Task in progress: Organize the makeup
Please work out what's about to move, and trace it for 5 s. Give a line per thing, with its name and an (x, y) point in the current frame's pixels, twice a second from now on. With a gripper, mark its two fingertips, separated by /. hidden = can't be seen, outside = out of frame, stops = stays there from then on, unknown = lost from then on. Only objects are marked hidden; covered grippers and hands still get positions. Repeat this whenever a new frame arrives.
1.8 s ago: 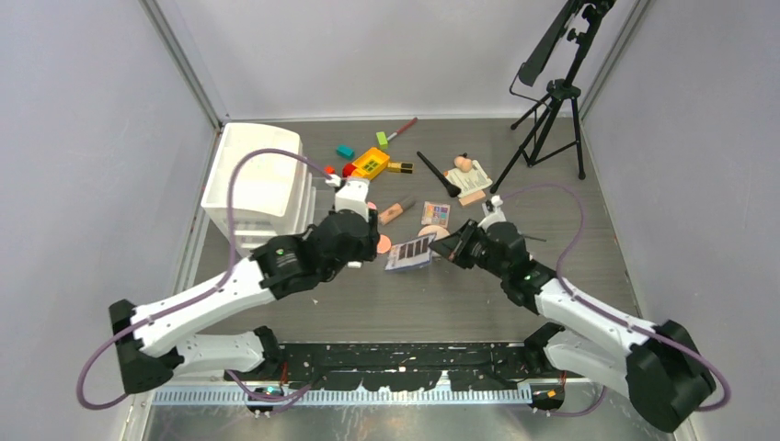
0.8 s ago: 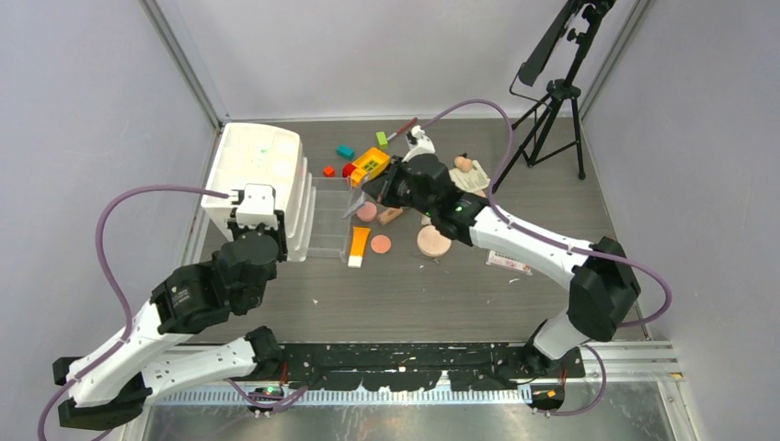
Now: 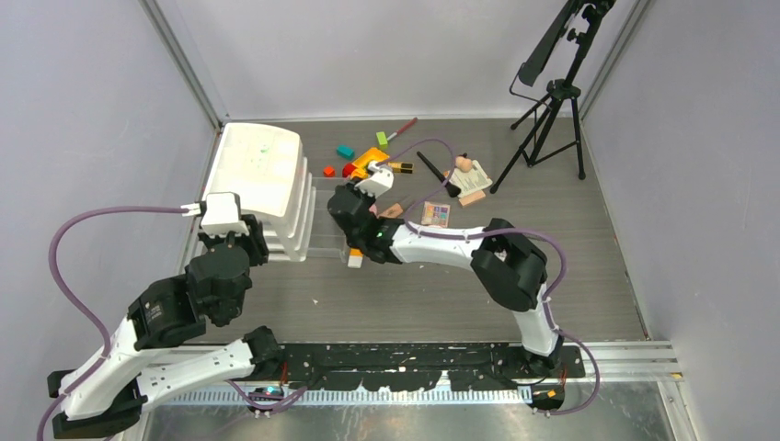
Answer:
clear pink eyelash case: hidden hidden (509, 259) (509, 259) (509, 259) (509, 259) (509, 259) (509, 259) (506, 257) (484, 245) (461, 234)
robot's left gripper: (244, 221)/(261, 220) (244, 221)/(261, 220) (245, 222)/(271, 221) (271, 221)/(297, 224) (278, 223)/(303, 226) (282, 223)/(308, 228) (285, 222)/(312, 230) stops
robot's right gripper: (340, 188)/(340, 188) (319, 213)/(333, 217) (348, 222)/(363, 223) (425, 229)/(440, 231) (446, 228)/(461, 231) (489, 225)/(505, 232) (511, 236)/(540, 254) (522, 249)/(545, 272) (516, 248)/(536, 272) (497, 240)/(513, 260) (462, 225)/(480, 243)

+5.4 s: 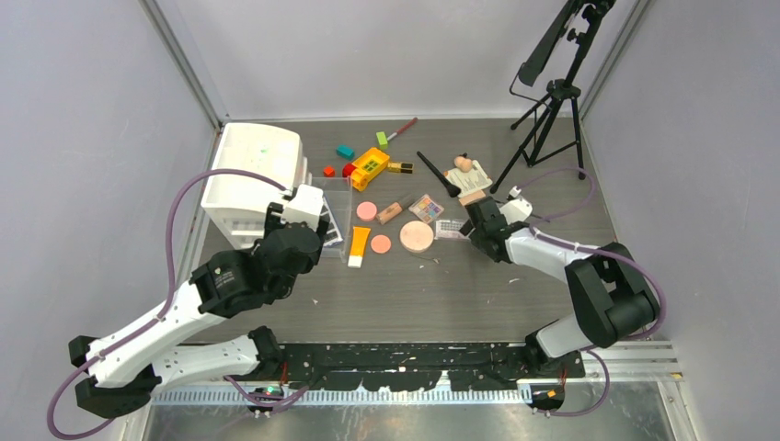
clear pink eyelash case: (456, 230) (456, 230) (452, 233) (450, 236) (448, 240) (447, 251) (443, 265) (441, 270) (439, 270) (453, 261) (448, 268)
robot's right gripper: (471, 230)/(492, 247) (471, 211)/(492, 227) (455, 206)/(474, 218) (452, 219)/(470, 229) (451, 211)/(470, 220) (442, 231)/(461, 239) (434, 262)/(457, 268) (431, 277)/(457, 277) (431, 281)/(456, 276) (451, 274)/(476, 268) (439, 278)/(463, 273)

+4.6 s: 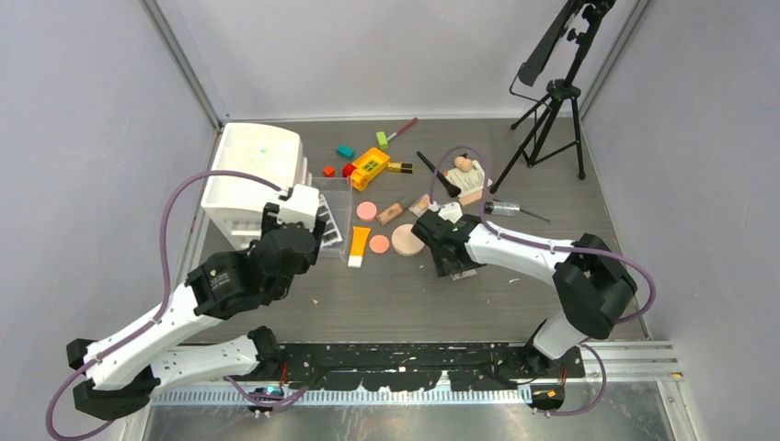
clear pink eyelash case: (458, 258) (446, 269) (447, 270) (448, 270) (449, 269) (451, 266) (458, 247) (391, 203) (328, 196) (329, 198) (333, 208)
robot's left gripper: (285, 223)/(312, 230) (284, 223)/(311, 230) (285, 223)/(312, 230) (285, 223)/(312, 230) (286, 223)/(312, 230) (286, 223)/(313, 230) (284, 222)/(311, 230) (269, 222)/(296, 226) (258, 222)/(287, 225) stops
robot's right gripper: (452, 270)/(476, 263) (437, 283)/(461, 278) (436, 285)/(466, 281) (439, 288)/(469, 283) (441, 286)/(471, 281) (441, 281)/(464, 277) (458, 255)/(482, 252) (385, 219)/(408, 221) (311, 208)/(331, 213) (322, 212)/(343, 217) (318, 208)/(346, 214)

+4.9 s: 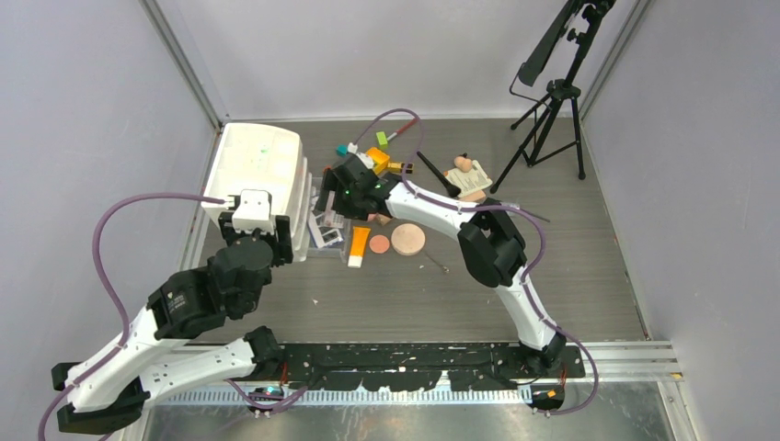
robot's right gripper: (318, 208)/(346, 215) (344, 198)/(374, 202) (415, 221)/(450, 219) (437, 218)/(471, 216) (431, 200)/(464, 198) (426, 198)/(459, 199) (423, 174)/(455, 177) (418, 181)/(449, 182) (402, 193)/(429, 195) (386, 196)/(409, 204) (397, 186)/(423, 193)

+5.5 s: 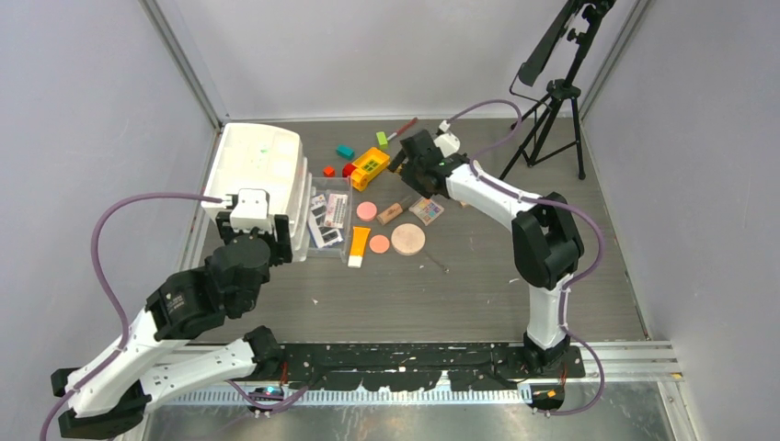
foundation tube with grey cap: (395, 210) (395, 210) (395, 210) (394, 209) (393, 207) (374, 190) (341, 178) (306, 179) (271, 180) (255, 178) (255, 177)
robot's left gripper: (255, 223)/(287, 225) (258, 223)/(290, 226) (257, 223)/(289, 226) (257, 223)/(289, 226) (255, 224)/(287, 226) (242, 225)/(274, 225) (223, 205)/(258, 203) (201, 201)/(235, 197) (200, 206)/(235, 202) stops
robot's right gripper: (394, 169)/(416, 187) (393, 189)/(414, 210) (393, 198)/(412, 217) (395, 201)/(407, 213) (395, 200)/(402, 207) (370, 174)/(381, 177) (329, 138)/(341, 135) (278, 135)/(287, 127) (245, 179)/(252, 168) (247, 183)/(254, 171) (245, 186)/(258, 165)

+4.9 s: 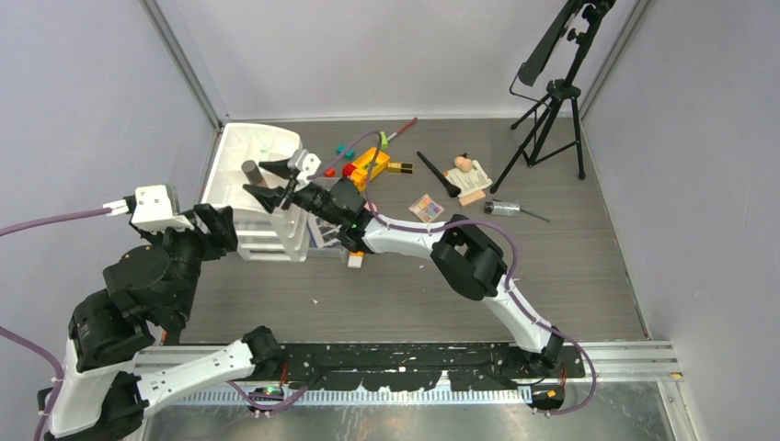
foundation tube with grey cap: (255, 177) (256, 178) (256, 178) (256, 176) hidden hidden hidden hidden (424, 288) stops
robot's left gripper: (195, 209)/(231, 205) (197, 209)/(233, 205) (199, 209)/(235, 205) (199, 209)/(236, 205) (200, 210)/(237, 206) (211, 209)/(248, 206) (237, 207)/(276, 207) (247, 199)/(283, 197) (247, 193)/(282, 189) (245, 186)/(280, 180) (240, 164)/(274, 156)
robot's right gripper: (244, 186)/(258, 164) (250, 192)/(264, 169) (242, 176)/(255, 154) (243, 182)/(254, 165) (244, 174)/(252, 163) (280, 162)/(290, 151) (379, 199)/(391, 194) (408, 262)/(420, 258) (416, 282)/(428, 278) (419, 279)/(436, 274) (420, 240)/(440, 237)

